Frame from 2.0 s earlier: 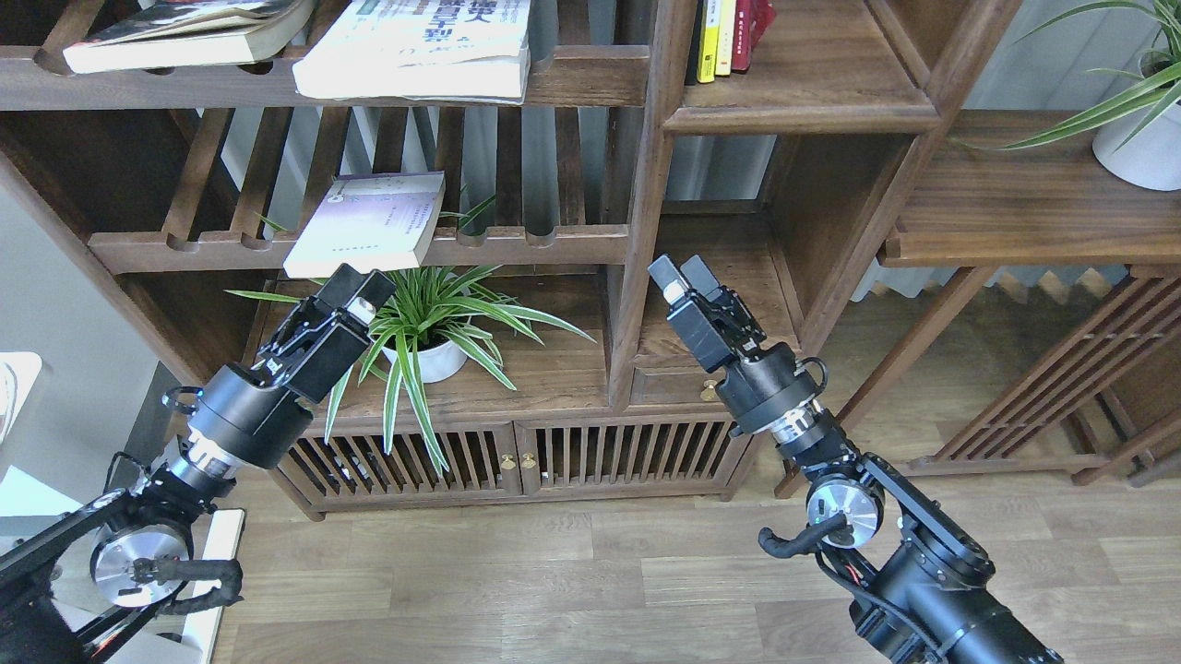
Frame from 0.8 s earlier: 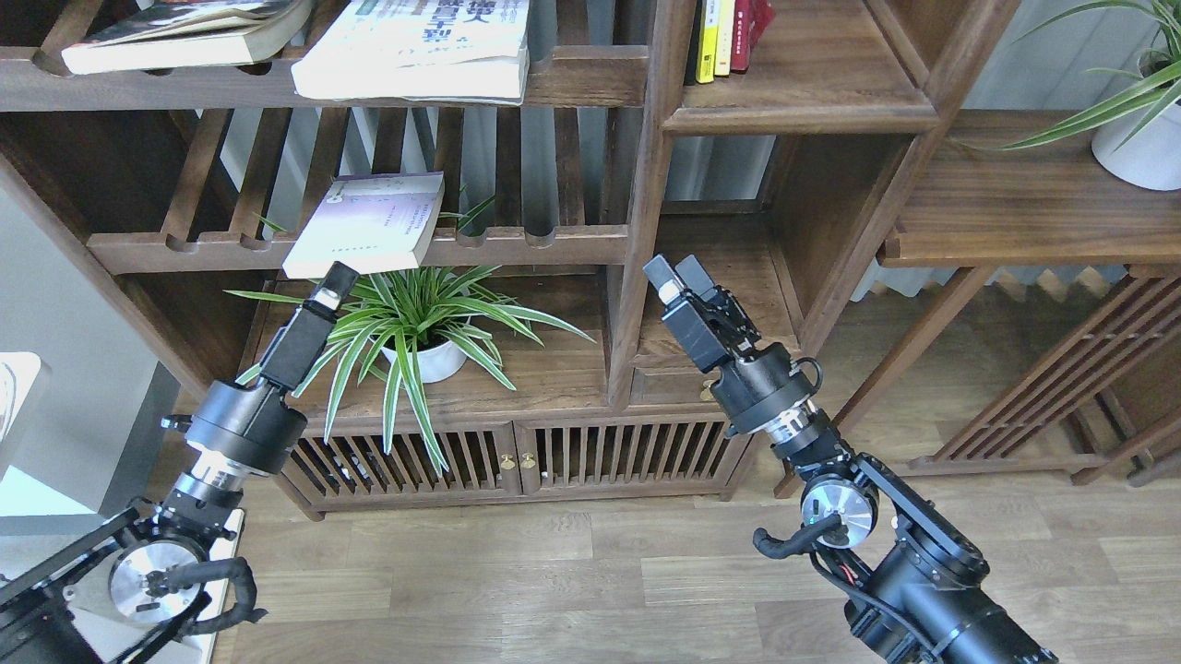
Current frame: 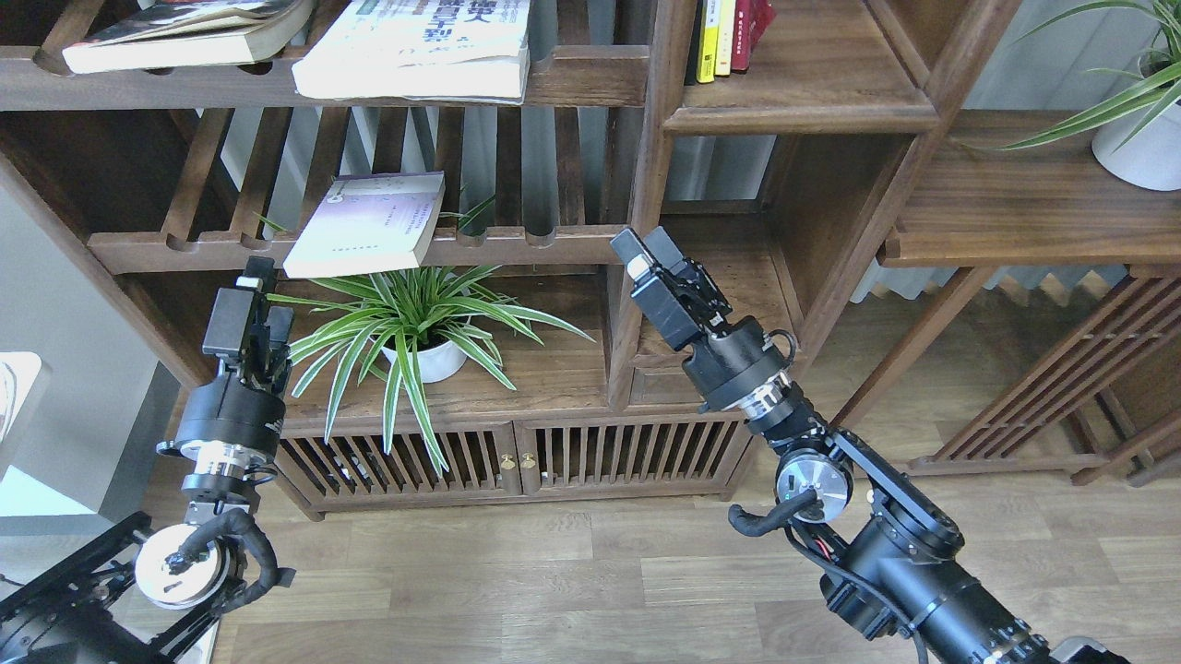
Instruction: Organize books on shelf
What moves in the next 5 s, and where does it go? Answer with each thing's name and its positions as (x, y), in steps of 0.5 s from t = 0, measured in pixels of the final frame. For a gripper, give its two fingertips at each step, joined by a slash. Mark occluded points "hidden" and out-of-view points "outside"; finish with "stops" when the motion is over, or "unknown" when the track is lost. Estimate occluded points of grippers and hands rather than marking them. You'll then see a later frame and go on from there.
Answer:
pale lavender book: (367, 223) (367, 223) (367, 223) (367, 223) (367, 223) (367, 223) (362, 223) (372, 237) (412, 242) (452, 247) (492, 255)
robot's left gripper: (242, 276)/(333, 290) (270, 268)/(356, 275) (297, 268)/(377, 277) (314, 257)/(392, 267) (308, 241)/(380, 252) (344, 240)/(378, 244) (361, 242)/(362, 242) (367, 267)/(367, 267) (362, 261)/(362, 261) (427, 275)/(427, 275) (501, 294)/(501, 294)
robot's right gripper: (684, 194)/(615, 253) (682, 188)/(612, 247) (681, 189)/(611, 248) (682, 193)/(612, 252) (679, 198)/(609, 256) (676, 199)/(607, 258) (676, 198)/(607, 257) (669, 203)/(602, 263) (657, 228)/(593, 289) (634, 281)/(574, 341) (617, 294)/(560, 356)

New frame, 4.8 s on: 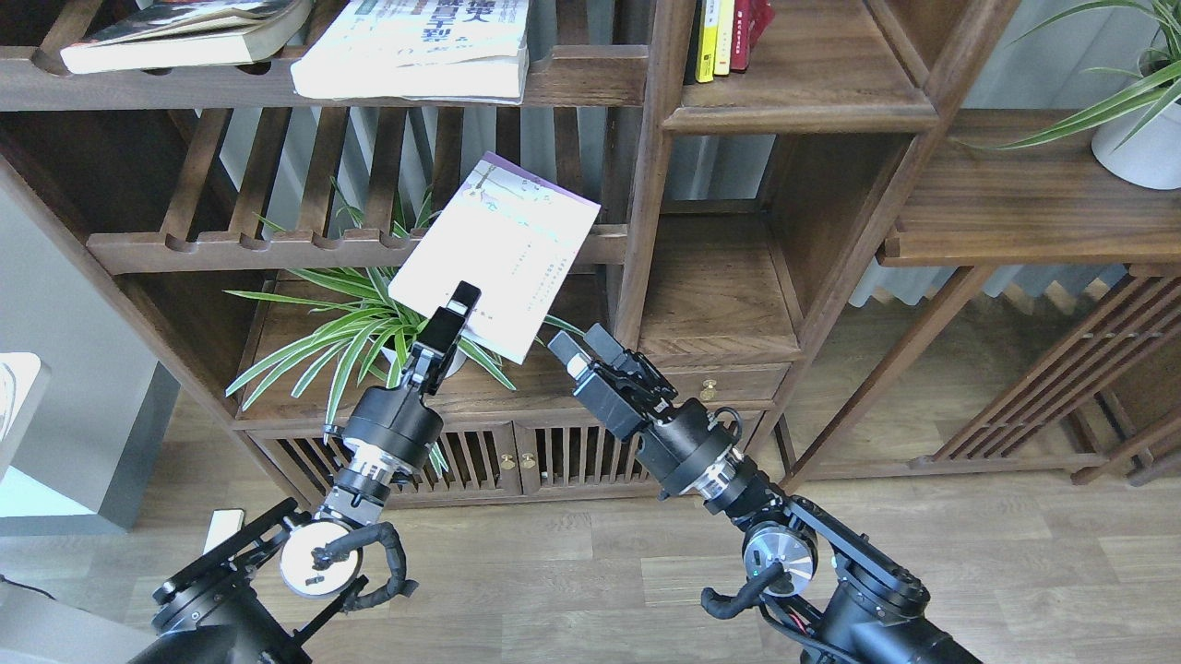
pale lavender book: (495, 255) (487, 256) (479, 258) (506, 270) (517, 289) (531, 268) (537, 286) (540, 292) (541, 288) (547, 284) (563, 276)
robot's left gripper: (480, 292)/(480, 292) (543, 317)/(543, 317) (508, 314)/(508, 314) (497, 305)/(497, 305) (497, 328)/(497, 328) (505, 311)/(505, 311) (514, 320)/(514, 320) (520, 339)/(520, 339) (514, 332)/(514, 332) (470, 330)/(520, 373) (449, 342)/(516, 401)
robot's right gripper: (617, 293)/(559, 355) (619, 296)/(562, 358) (618, 299)/(563, 361) (614, 308)/(561, 371) (612, 294)/(558, 357) (614, 293)/(560, 356) (617, 289)/(562, 351) (612, 251)/(556, 312) (568, 284)/(560, 293) (573, 293)/(570, 296) (571, 293)/(568, 297)

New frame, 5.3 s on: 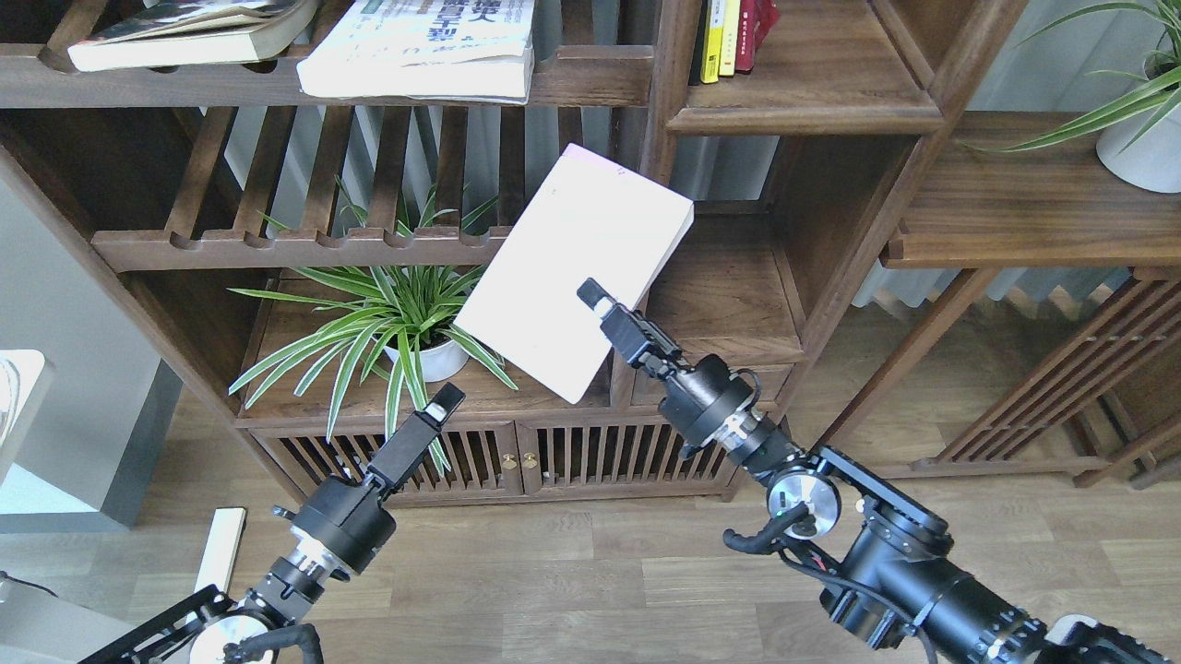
pale lavender book: (574, 271) (706, 246) (782, 220) (831, 209) (857, 104) (875, 18) hidden hidden hidden hidden (827, 8)
robot's left gripper: (433, 371)/(499, 428) (380, 386)/(444, 442) (370, 387)/(434, 441) (370, 386)/(434, 440) (372, 387)/(437, 441) (374, 392)/(437, 447) (366, 382)/(431, 436) (345, 371)/(410, 426) (318, 340)/(387, 394) (288, 314)/(362, 365) (275, 293)/(353, 343)
robot's right gripper: (588, 283)/(585, 286) (730, 253)/(727, 256) (817, 214)/(814, 217) (876, 196)/(873, 199) (955, 1)/(950, 5) outside outside outside outside outside outside

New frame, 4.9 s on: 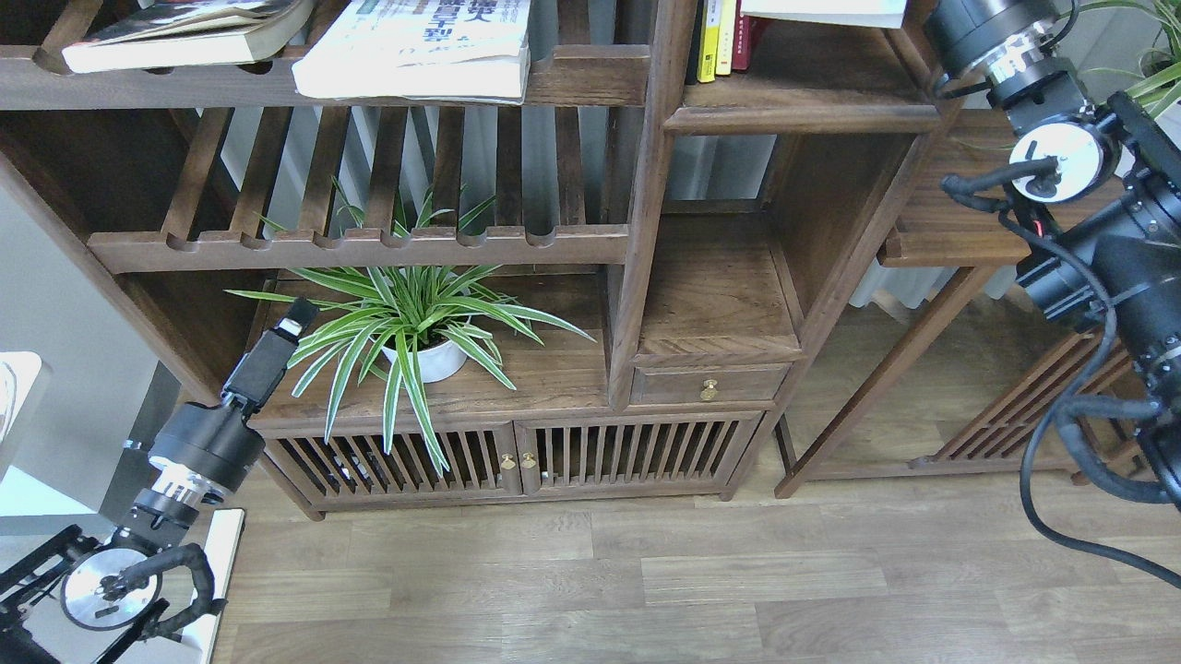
pale lavender book: (825, 4) (836, 28) (786, 29) stops
robot's left gripper: (275, 295)/(353, 345) (282, 284)/(360, 335) (286, 274)/(366, 325) (280, 267)/(361, 317) (263, 236)/(350, 283) (265, 184)/(352, 228) (313, 109)/(408, 148) (359, 47)/(457, 83) (343, 80)/(447, 117) (369, 104)/(462, 128) (378, 62)/(475, 82)
robot's right gripper: outside outside outside outside outside outside/(893, 13) (922, 66)/(846, 130) (908, 73)/(831, 135) stops

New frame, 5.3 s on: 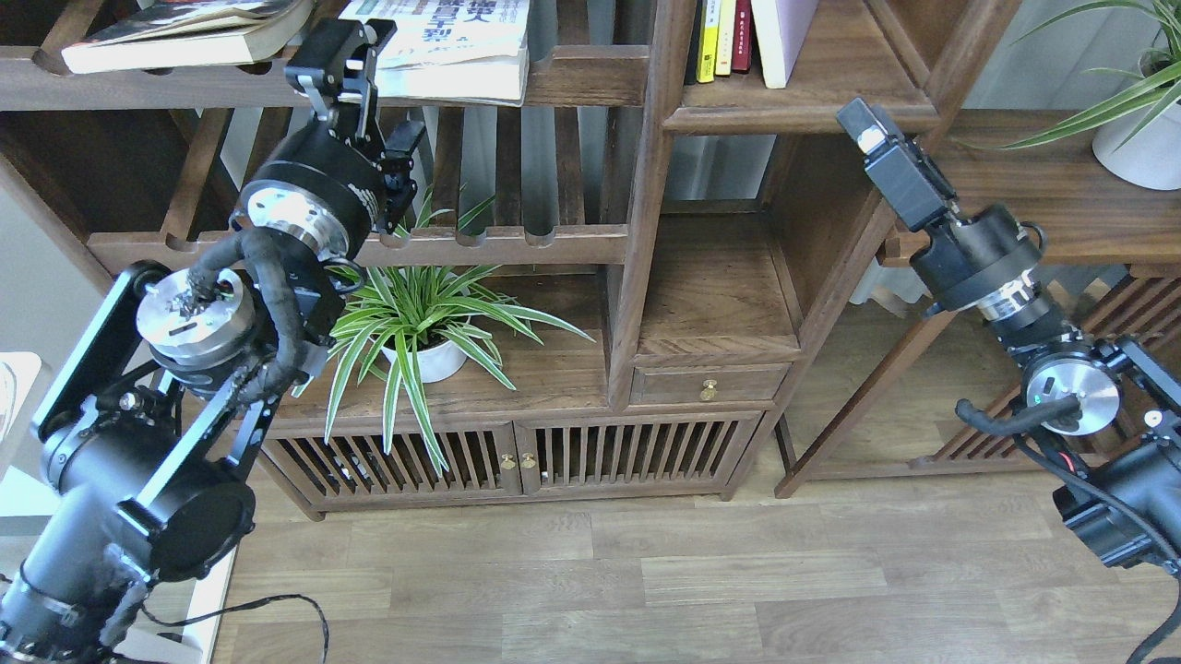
white book with blue Chinese title: (423, 44) (423, 44) (423, 40) (421, 41) (421, 42) (419, 40) (416, 40) (393, 28) (368, 53) (409, 105) (464, 108)
robot's left gripper: (373, 68)/(468, 84) (350, 33)/(449, 42) (340, 31)/(438, 39) (325, 40)/(417, 46) (341, 51)/(398, 55) (354, 56)/(375, 58) (363, 71)/(363, 71) outside (320, 76)/(320, 76) (347, 168)/(347, 168) (414, 188)/(414, 188)
robot's right gripper: (908, 69)/(831, 131) (903, 72)/(827, 133) (904, 71)/(828, 132) (904, 70)/(827, 131) (904, 70)/(828, 131) (901, 72)/(825, 132) (897, 72)/(822, 132) (889, 79)/(815, 138) (842, 85)/(767, 140) (689, 164)/(632, 224) (626, 171)/(573, 237)

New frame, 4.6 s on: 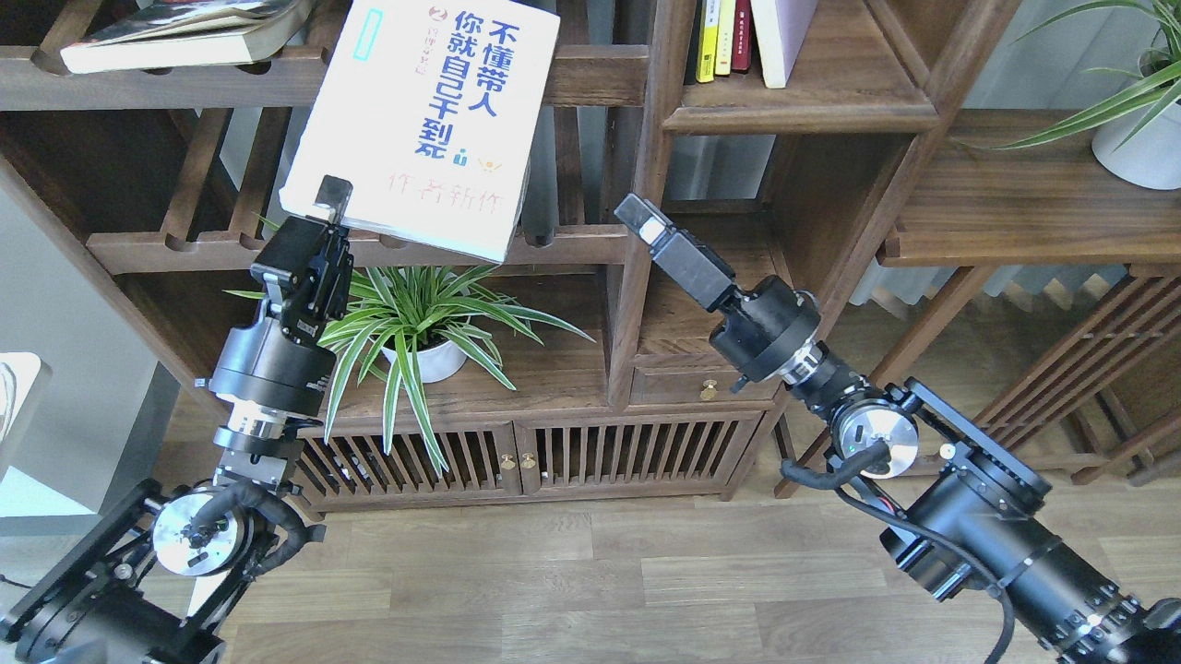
white book with blue Chinese title: (423, 118) (469, 105) (468, 93) (433, 82) (424, 83) (440, 81) (456, 68) (483, 93) (484, 99) (478, 91) (478, 85)
robot's left gripper: (368, 185)/(368, 185) (418, 174)/(418, 174) (419, 164)/(419, 164) (391, 153)/(391, 153) (374, 155)/(374, 155) (387, 147)/(387, 147) (399, 129)/(399, 129) (426, 158)/(426, 158) (423, 169)/(423, 169) (417, 171)/(439, 183) (357, 154)/(422, 188)
robot's right gripper: (665, 167)/(609, 229) (623, 178)/(571, 243) (614, 187)/(563, 251) (616, 175)/(561, 238) (606, 154)/(551, 218) (578, 132)/(519, 199) (561, 145)/(505, 213) (555, 133)/(498, 201) (538, 135)/(513, 164) (531, 121)/(528, 124) (528, 113)/(525, 117)

